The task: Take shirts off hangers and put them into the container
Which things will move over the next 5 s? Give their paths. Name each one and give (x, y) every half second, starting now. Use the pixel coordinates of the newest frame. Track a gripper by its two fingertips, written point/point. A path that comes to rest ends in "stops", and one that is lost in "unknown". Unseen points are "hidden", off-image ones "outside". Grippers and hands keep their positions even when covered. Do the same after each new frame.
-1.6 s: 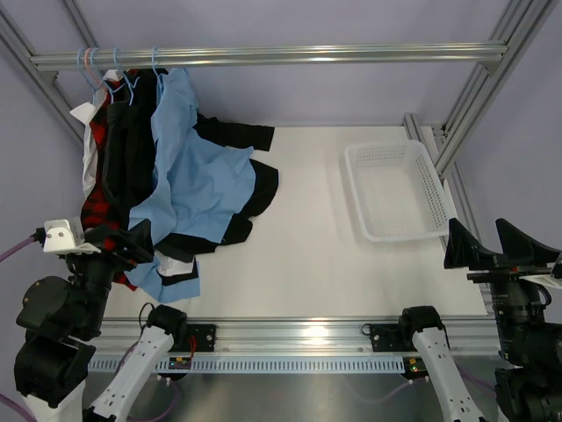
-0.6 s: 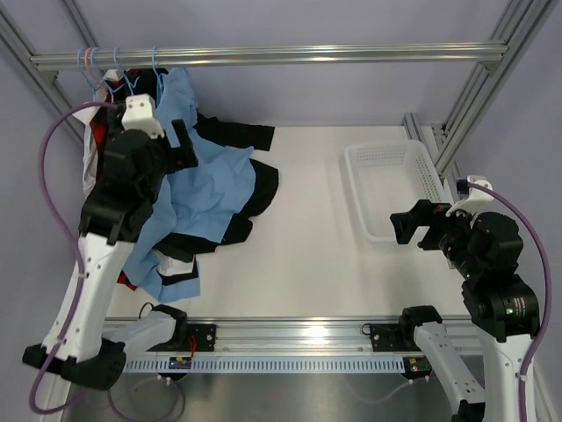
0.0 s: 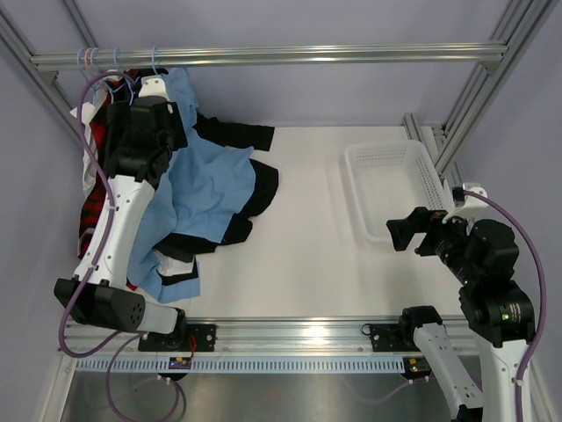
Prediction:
light blue shirt: (190, 180) (189, 182) (188, 184) (198, 193) (229, 209) (257, 219) (257, 230) (257, 240) stops
light blue wire hanger: (164, 107) (165, 101) (166, 95) (198, 123) (271, 166) (320, 168) (313, 180) (306, 193) (306, 193) (307, 197) (307, 199)
robot's left gripper: (160, 135)/(175, 132) (171, 128)/(171, 128) (161, 110)/(162, 110) (184, 152)/(185, 152) (250, 199)/(250, 199) (281, 164)/(282, 165) (278, 210)/(278, 210) (276, 206)/(277, 206) (276, 206)/(277, 206) (268, 198)/(286, 213) (267, 188)/(287, 203)
robot's right gripper: (389, 221)/(421, 220) (388, 222)/(420, 220) (389, 225)/(421, 221) (386, 226)/(417, 220) (373, 204)/(399, 192) (370, 168)/(396, 154) (332, 177)/(354, 161) (293, 178)/(313, 166) (294, 168)/(297, 167) (298, 173)/(299, 173) (300, 178)/(300, 178)

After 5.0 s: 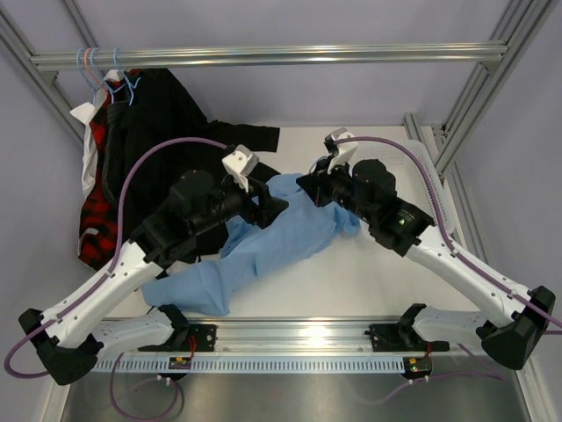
robot's left gripper: (269, 188)/(287, 203) (284, 203)/(284, 203) (262, 214)/(262, 214) (234, 232)/(234, 232) (222, 240)/(223, 240) (217, 244)/(218, 245) (204, 243)/(223, 255) (209, 228)/(229, 244) (229, 247)/(230, 248) (220, 256)/(220, 256) (202, 250)/(202, 250)
robot's right gripper: (300, 178)/(300, 178) (303, 181)/(303, 181) (303, 183)/(304, 182) (299, 190)/(300, 189) (306, 189)/(307, 189) (309, 191)/(309, 191) (324, 179)/(325, 179) (318, 181)/(318, 181) (316, 182)/(317, 182) (320, 179)/(321, 179) (327, 170)/(328, 170)

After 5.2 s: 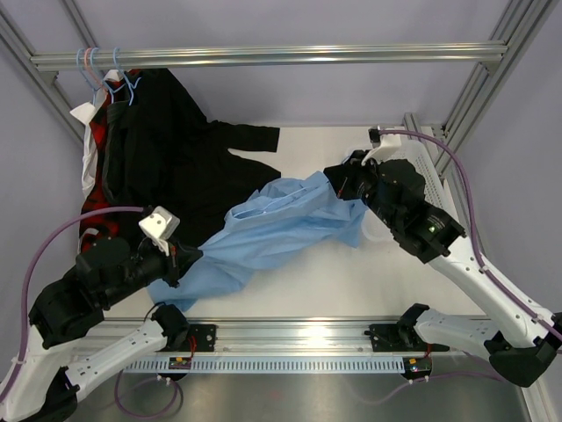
light blue wire hanger: (309, 193) (305, 196) (291, 205) (279, 211) (275, 211) (271, 210) (267, 210) (241, 198) (214, 172) (193, 122) (188, 101)
robot's left gripper: (201, 252)/(201, 252) (206, 257)/(208, 258) (200, 239)/(225, 260) (224, 218)/(248, 239) (244, 227)/(259, 240) (251, 241)/(252, 241) (237, 240)/(237, 240) (216, 243)/(216, 243) (181, 220)/(181, 220) (185, 159)/(185, 159) (184, 141)/(184, 141)
robot's right gripper: (330, 168)/(330, 168) (328, 166)/(329, 166) (312, 174)/(312, 174) (297, 182)/(297, 182) (293, 185)/(294, 185) (293, 183)/(294, 183) (283, 192)/(307, 181) (291, 197)/(318, 187) (293, 211)/(320, 203) (307, 211)/(335, 202) (314, 216)/(342, 206)

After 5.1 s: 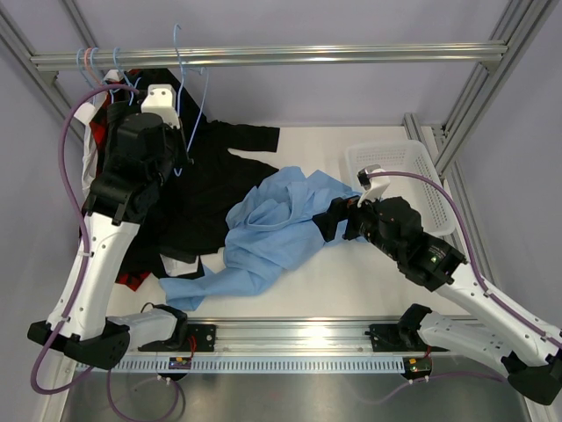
light blue shirt: (270, 233) (270, 233) (270, 233) (271, 233) (272, 233) (271, 233) (272, 225) (288, 210) (318, 210) (345, 211) (346, 210)
light blue wire hanger: (188, 99) (189, 112) stops
robot's left gripper: (183, 142)/(183, 142) (184, 153)/(184, 153) (172, 157)/(198, 155) (144, 183)/(183, 180) (155, 229)/(190, 227) (161, 230)/(194, 228) stops
robot's right gripper: (315, 216)/(342, 207) (316, 218)/(344, 208) (316, 218)/(343, 209) (303, 221)/(331, 212) (286, 237)/(314, 231) (295, 241)/(295, 241) (297, 220)/(297, 220) (354, 151)/(354, 151) (409, 163)/(409, 163) (404, 204)/(404, 204) (393, 186)/(417, 199)

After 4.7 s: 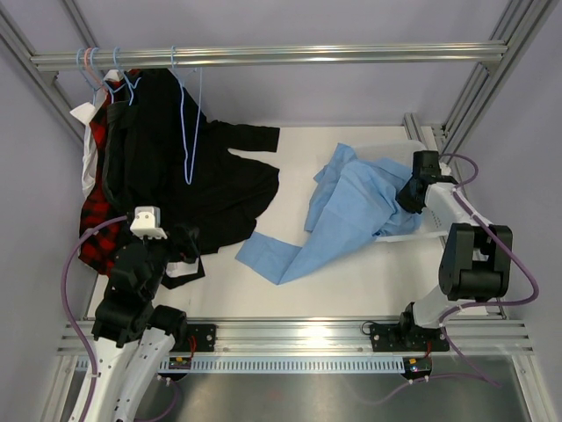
light blue shirt: (346, 210) (346, 210) (346, 210) (346, 210) (346, 210) (348, 210) (351, 208) (362, 197) (369, 191) stops
robot's right gripper: (400, 204)/(404, 208) (364, 182)/(394, 188) (287, 240)/(311, 222) (260, 274)/(278, 253) (257, 274)/(274, 252) (262, 265)/(271, 254) (289, 253)/(289, 253) (371, 168)/(371, 168) (448, 163)/(448, 163) (412, 214)/(412, 214) (405, 203)/(422, 211)

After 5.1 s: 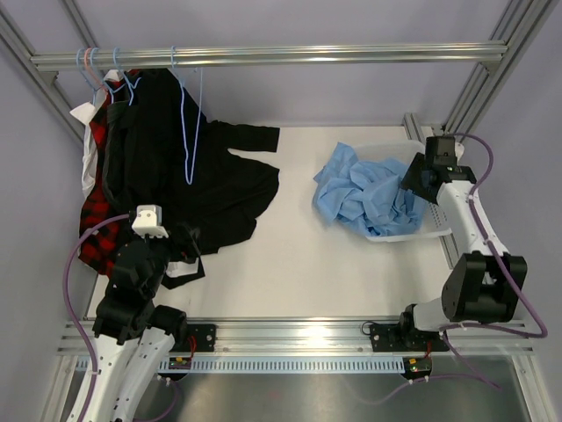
light blue shirt: (369, 193) (369, 193) (372, 192) (376, 191) (378, 190) (376, 189) (377, 189) (379, 191) stops
robot's right gripper: (407, 188)/(430, 199) (342, 181)/(373, 173) (314, 198)/(337, 179) (324, 206)/(341, 185) (337, 191)/(337, 190) (358, 160)/(358, 160) (416, 177)/(416, 177) (411, 214)/(411, 214) (407, 203)/(413, 206) (358, 178)/(386, 178) (313, 198)/(336, 190)

